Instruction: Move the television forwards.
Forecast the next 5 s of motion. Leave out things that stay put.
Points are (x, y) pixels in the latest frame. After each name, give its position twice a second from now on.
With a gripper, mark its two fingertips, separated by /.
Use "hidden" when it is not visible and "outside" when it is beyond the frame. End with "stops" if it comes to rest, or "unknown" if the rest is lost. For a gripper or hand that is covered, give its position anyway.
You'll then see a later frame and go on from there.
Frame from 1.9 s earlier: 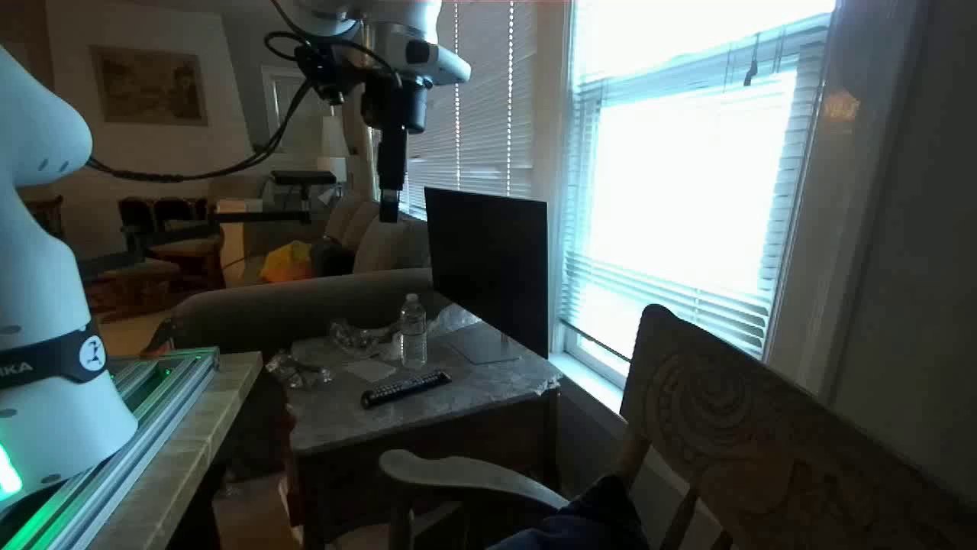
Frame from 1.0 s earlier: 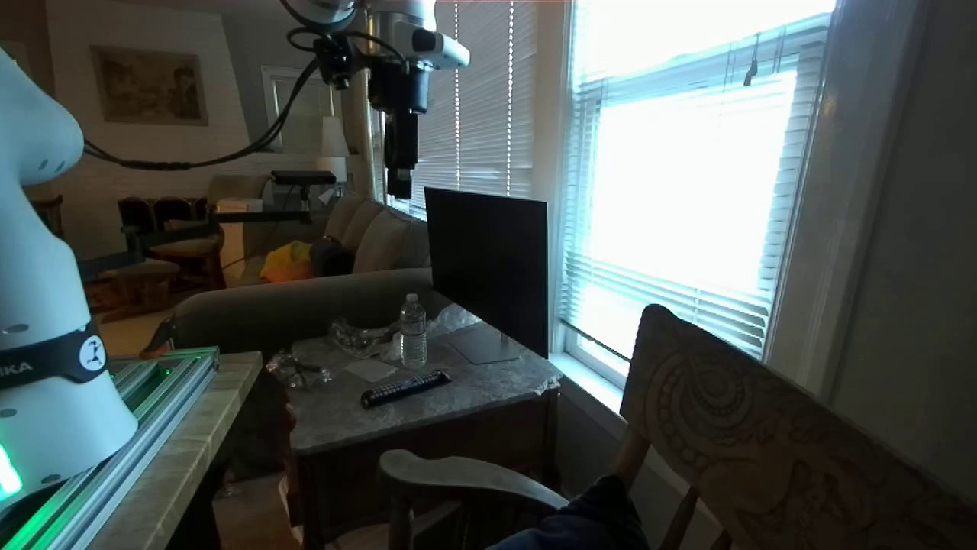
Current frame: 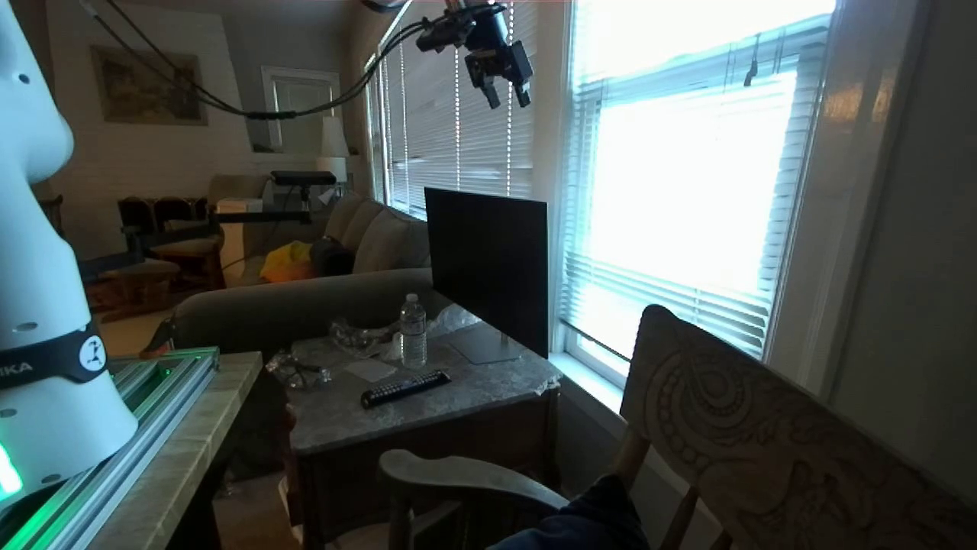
gripper: (525, 104)/(497, 106) (539, 111)/(511, 113) (544, 122)/(516, 124) (540, 139)/(517, 141) (538, 157)/(530, 158) (538, 171)/(538, 171) (534, 180)/(534, 180) (531, 193)/(531, 193) (531, 197)/(531, 197) (537, 189)/(536, 189) (540, 201)/(540, 201)

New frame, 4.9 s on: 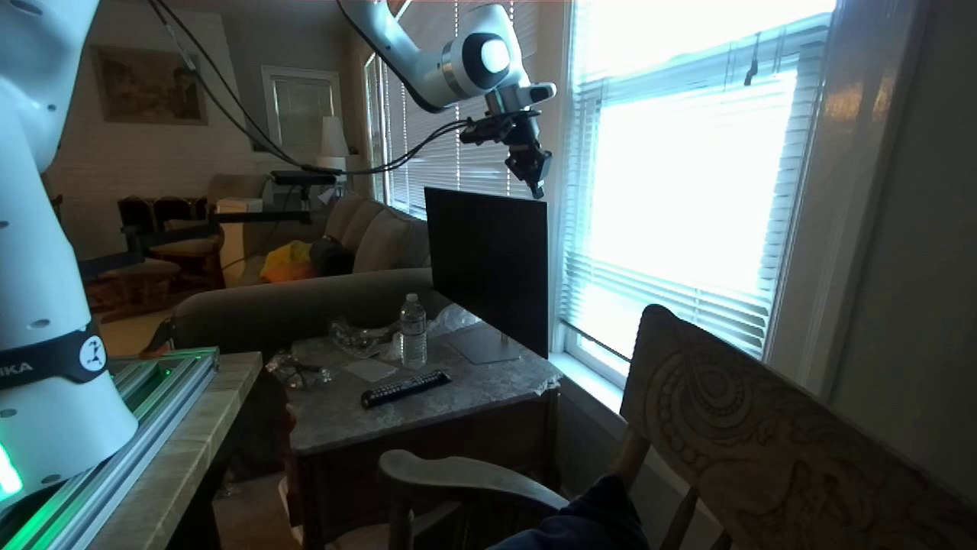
gripper: (539, 197)/(539, 197) (540, 208)/(540, 208) (536, 209)/(536, 209) (534, 205)/(534, 205) (531, 205)/(531, 205) (526, 205)/(526, 205) (521, 206)/(521, 206) (514, 207)/(513, 207) (503, 207)/(503, 207) (496, 207)/(496, 207) (487, 203)/(487, 203)

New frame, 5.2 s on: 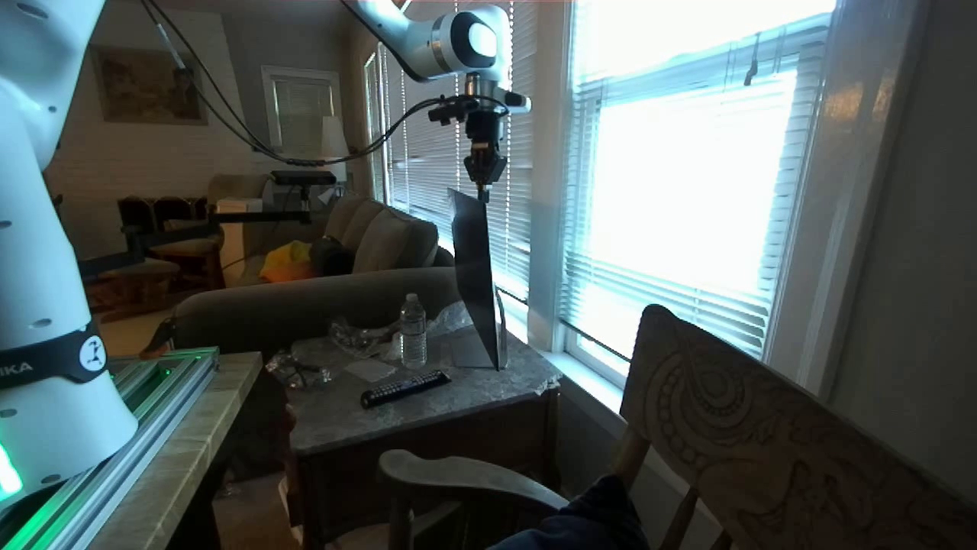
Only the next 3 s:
gripper: (485, 202)/(485, 202) (485, 201)/(484, 201) (503, 180)/(503, 180) (503, 142)/(496, 143) (493, 101)/(473, 110) (470, 84)/(445, 97) (469, 78)/(444, 90)

